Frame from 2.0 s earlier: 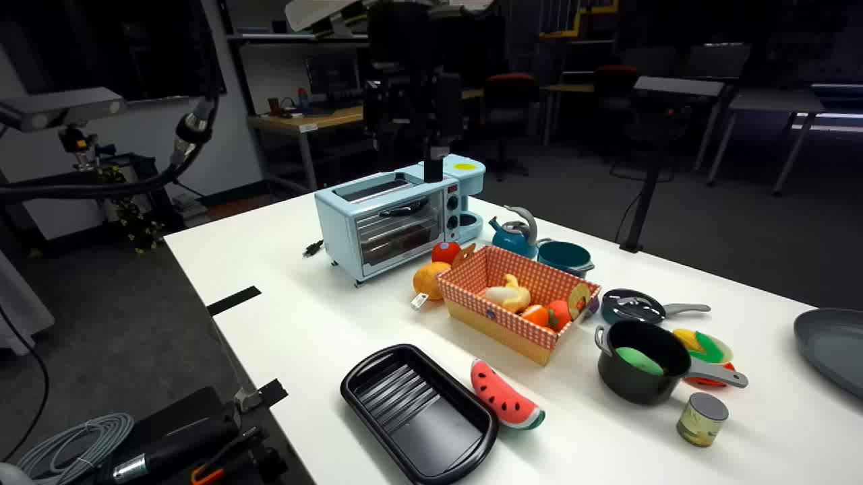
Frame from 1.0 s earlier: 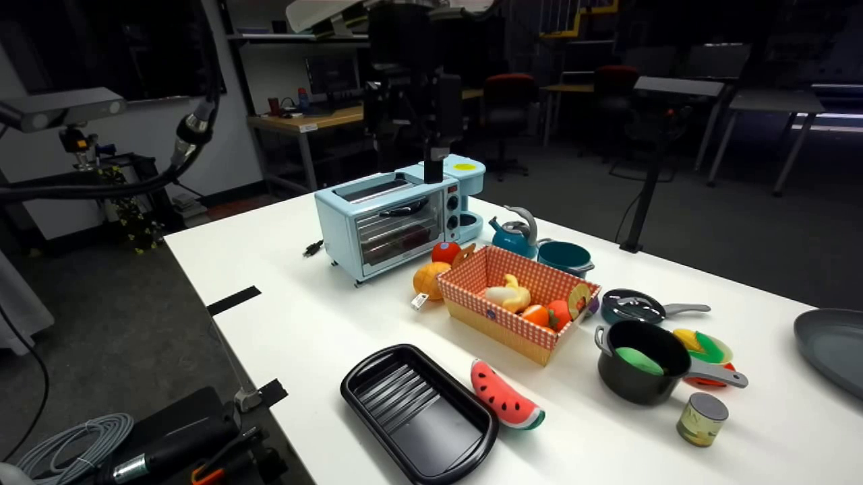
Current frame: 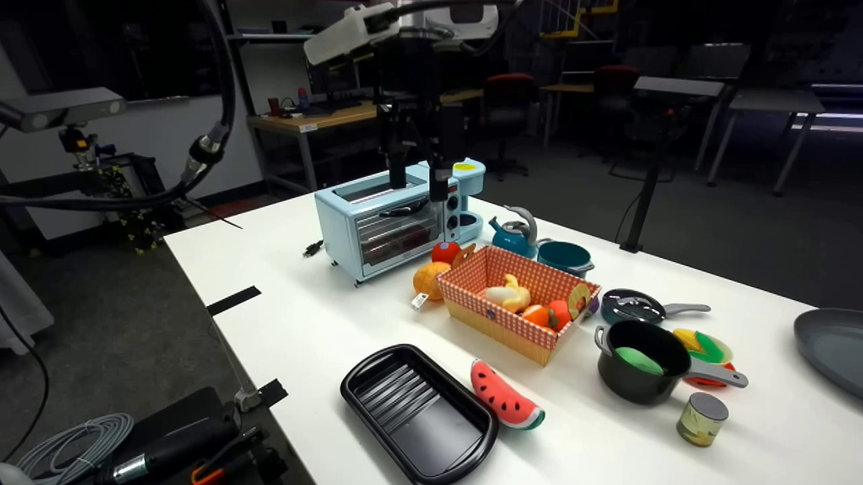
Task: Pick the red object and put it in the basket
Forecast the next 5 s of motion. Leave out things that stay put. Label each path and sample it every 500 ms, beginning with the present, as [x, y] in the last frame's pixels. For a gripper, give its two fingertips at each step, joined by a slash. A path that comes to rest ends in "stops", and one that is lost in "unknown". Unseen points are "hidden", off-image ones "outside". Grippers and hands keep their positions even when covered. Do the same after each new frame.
gripper: [441, 200]/[403, 189] [443, 220]/[412, 208] [443, 227]/[414, 216] [444, 224]/[415, 214] [444, 224]/[415, 214] [460, 216]/[436, 205] [462, 222]/[446, 210] [467, 234]/[459, 220] [459, 244]/[457, 230] [457, 256]/[456, 242] [459, 256]/[457, 246]

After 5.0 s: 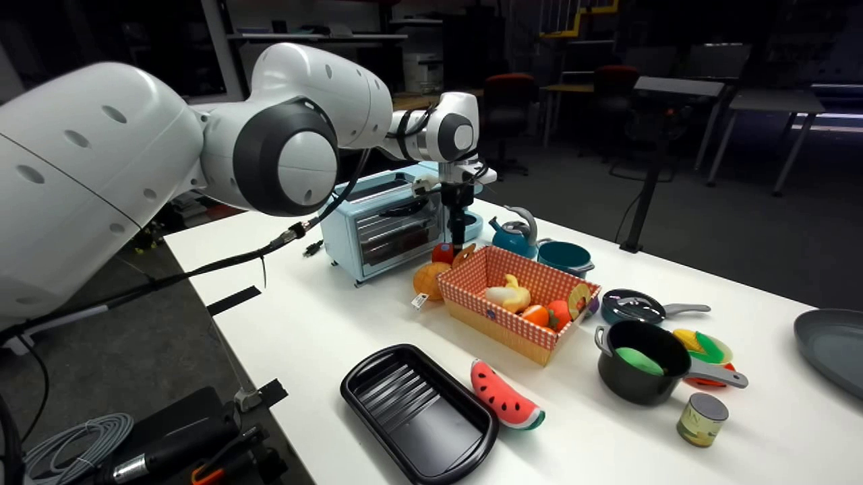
red plush apple: [445, 256] [445, 256] [445, 256] [445, 256] [445, 256] [444, 256] [444, 254] [445, 252] [451, 232] [465, 213] [495, 202]
gripper: [459, 256]/[457, 246] [461, 253]/[461, 249] [470, 234]/[470, 234] [467, 230]/[468, 222] [464, 249]/[471, 233] [447, 256]/[456, 239] [442, 262]/[449, 248] [445, 256]/[446, 251] [451, 231]/[451, 228] [462, 211]/[461, 208] [496, 201]/[494, 198]

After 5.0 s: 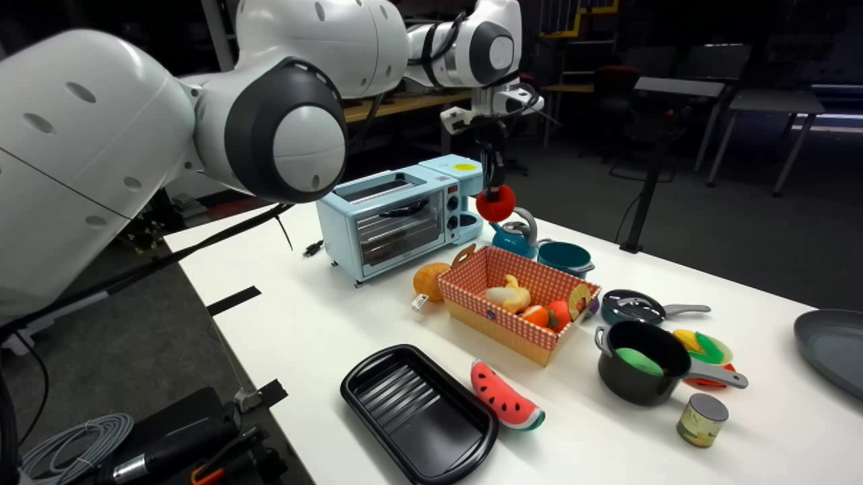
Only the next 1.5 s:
red plush apple: [495, 202] [524, 218] [510, 243] [501, 255]
gripper: [496, 201]/[494, 198] [524, 217]/[523, 214] [509, 240]/[508, 238] [500, 254]/[496, 248]

